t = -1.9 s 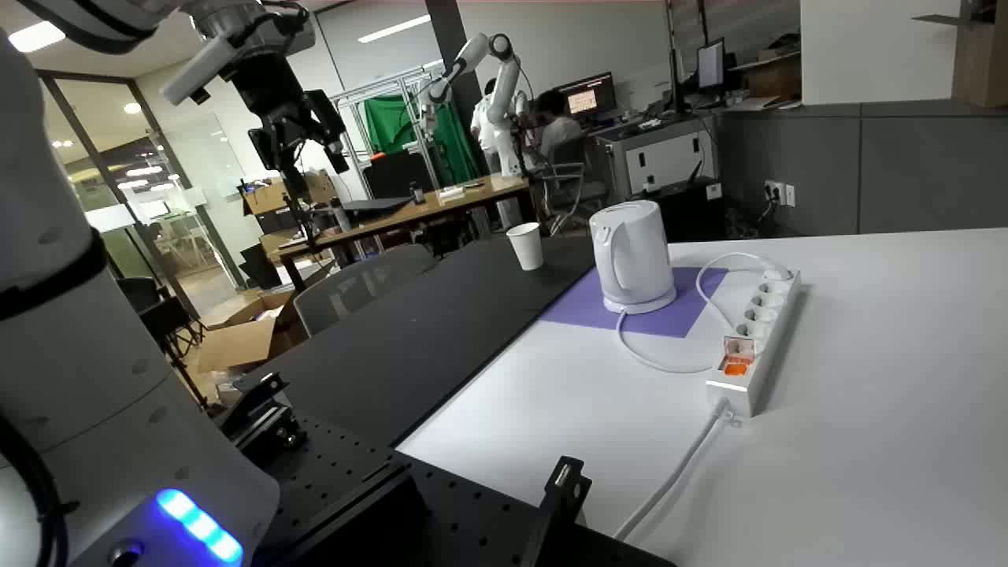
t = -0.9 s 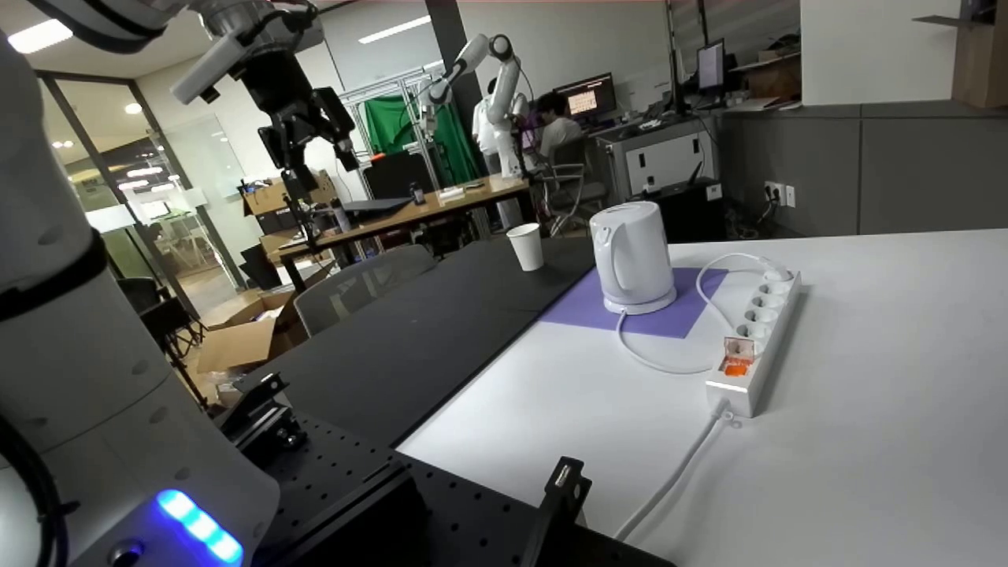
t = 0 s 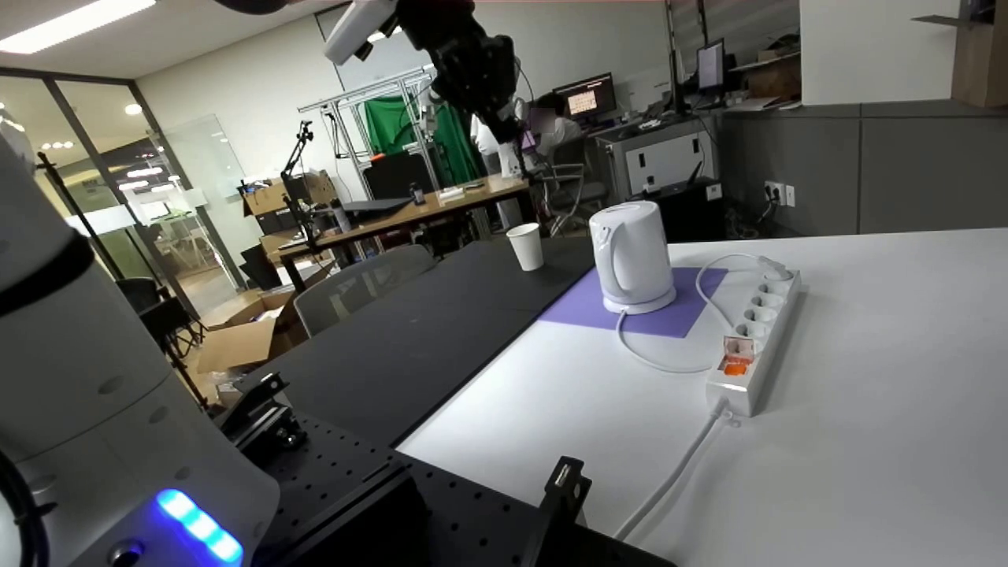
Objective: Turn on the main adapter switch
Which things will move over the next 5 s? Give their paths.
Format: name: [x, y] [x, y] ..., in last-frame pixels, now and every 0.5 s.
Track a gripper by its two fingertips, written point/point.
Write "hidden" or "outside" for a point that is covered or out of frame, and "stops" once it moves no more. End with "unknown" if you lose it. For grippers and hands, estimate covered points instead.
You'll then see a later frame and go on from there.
gripper: [514, 134]/[506, 136] [548, 173]/[548, 173] [549, 178]/[549, 178] [603, 260]/[603, 261] [681, 324]/[680, 324] [710, 346]/[709, 346] [737, 349]/[737, 349] [754, 358]/[754, 358] [755, 362]/[754, 362] [753, 368]/[753, 368] [750, 370]/[749, 370]

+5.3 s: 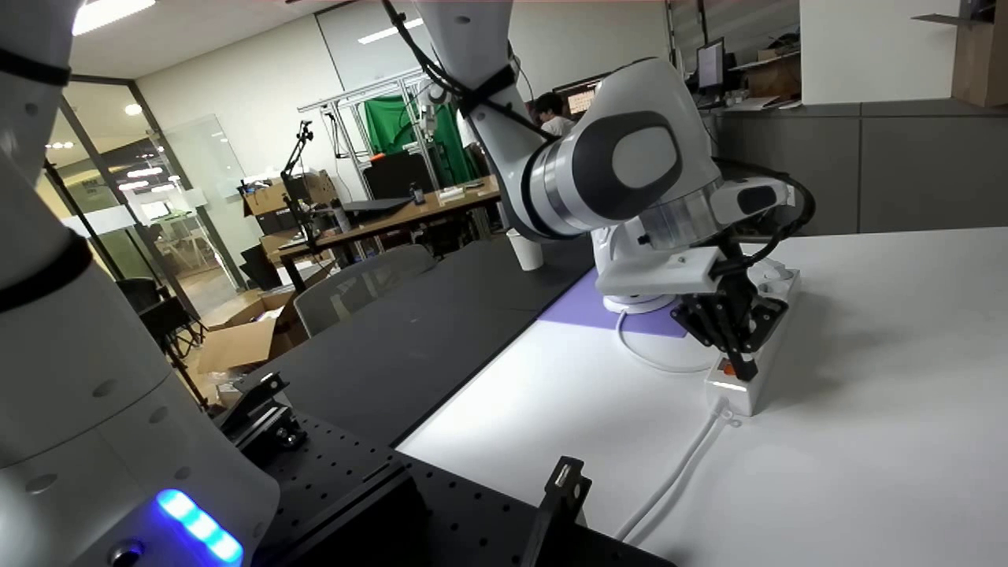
gripper: [749, 372]/[748, 372] [747, 370]/[746, 370] [733, 365]/[732, 365] [733, 362]/[732, 362] [741, 366]/[740, 365] [755, 371]/[755, 371] [747, 367]/[746, 366] [725, 311]/[724, 310] [727, 274]/[723, 275] [748, 259]/[707, 267] [755, 246]/[685, 263]

